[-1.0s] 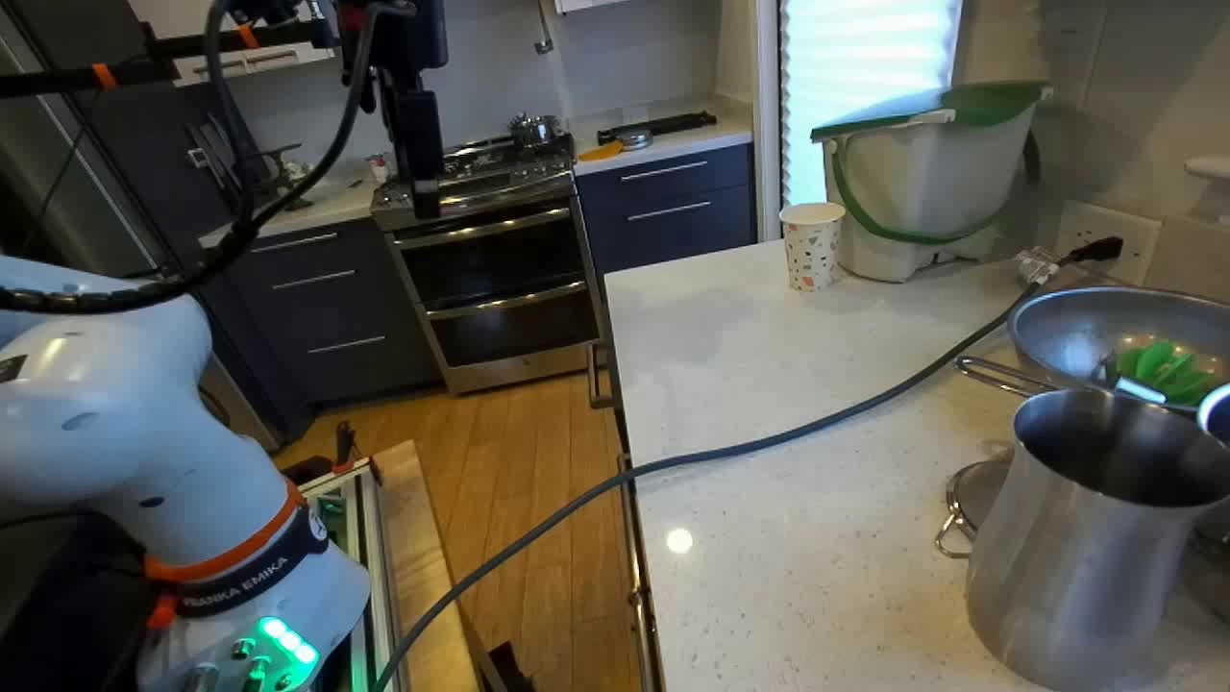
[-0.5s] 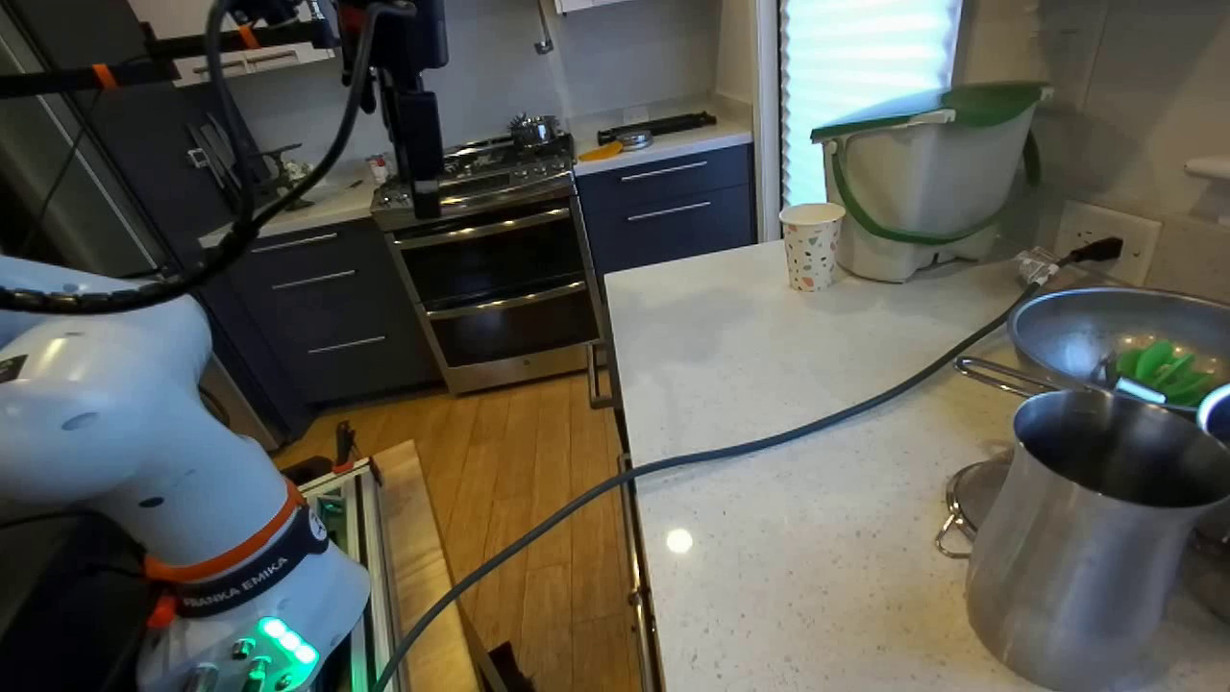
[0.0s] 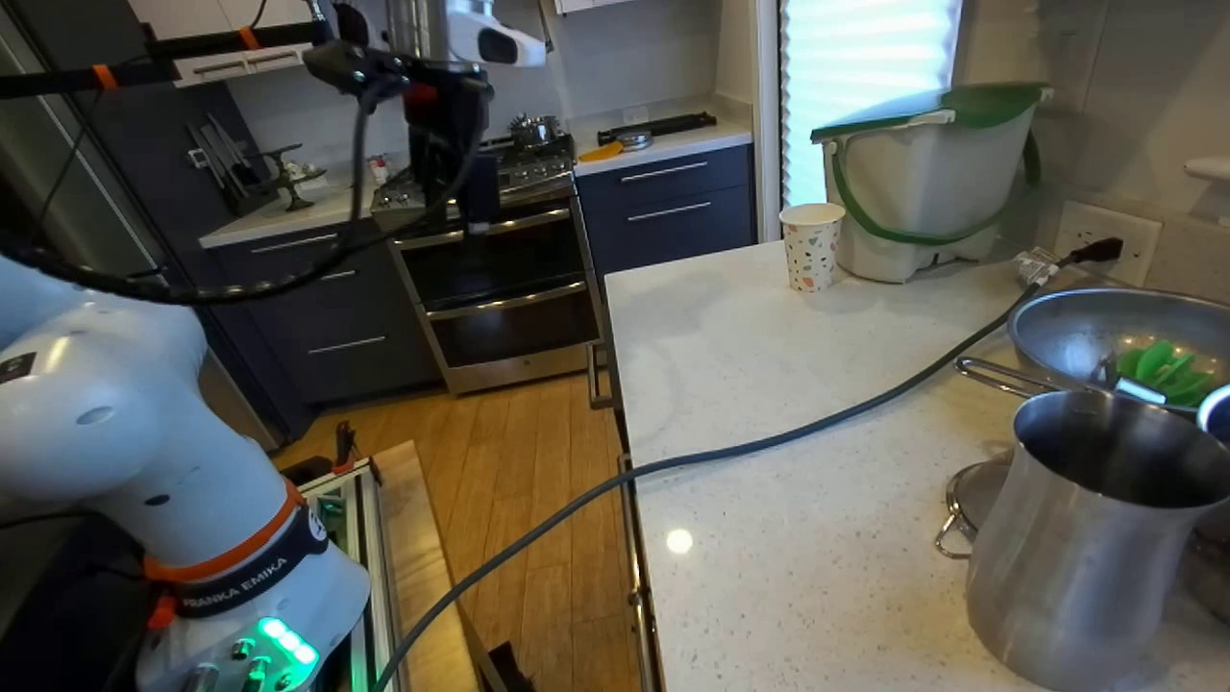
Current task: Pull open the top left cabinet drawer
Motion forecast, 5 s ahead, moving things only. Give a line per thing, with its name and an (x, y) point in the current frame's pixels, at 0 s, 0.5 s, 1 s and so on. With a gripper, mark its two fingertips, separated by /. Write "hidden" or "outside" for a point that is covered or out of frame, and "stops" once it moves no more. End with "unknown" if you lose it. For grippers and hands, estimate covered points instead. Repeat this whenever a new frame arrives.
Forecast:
dark cabinet drawer with metal handle: (607, 392) (607, 392) (607, 392) (607, 392) (607, 392) (607, 392) (607, 392) (607, 392) (601, 395) (582, 402) (571, 406)
gripper: (477, 257)/(442, 232) (545, 318)/(495, 310) (561, 347)/(508, 344) (570, 346)/(517, 349) (580, 355)/(527, 366) (589, 361)/(538, 378) (594, 368)/(545, 386) (597, 376)/(548, 393) (582, 377)/(532, 384) (542, 376)/(490, 376) (511, 366)/(459, 360)

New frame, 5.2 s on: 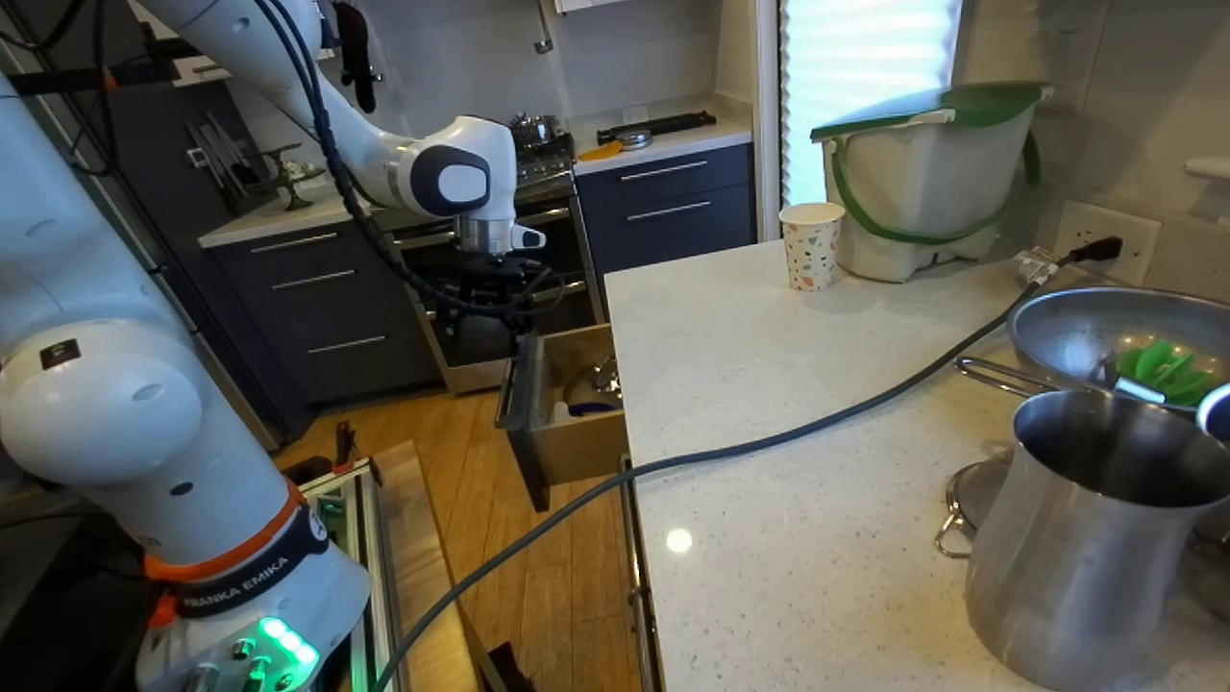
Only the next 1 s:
gripper: (514, 355)/(462, 350) (507, 304)/(452, 300) (507, 257)/(457, 260)

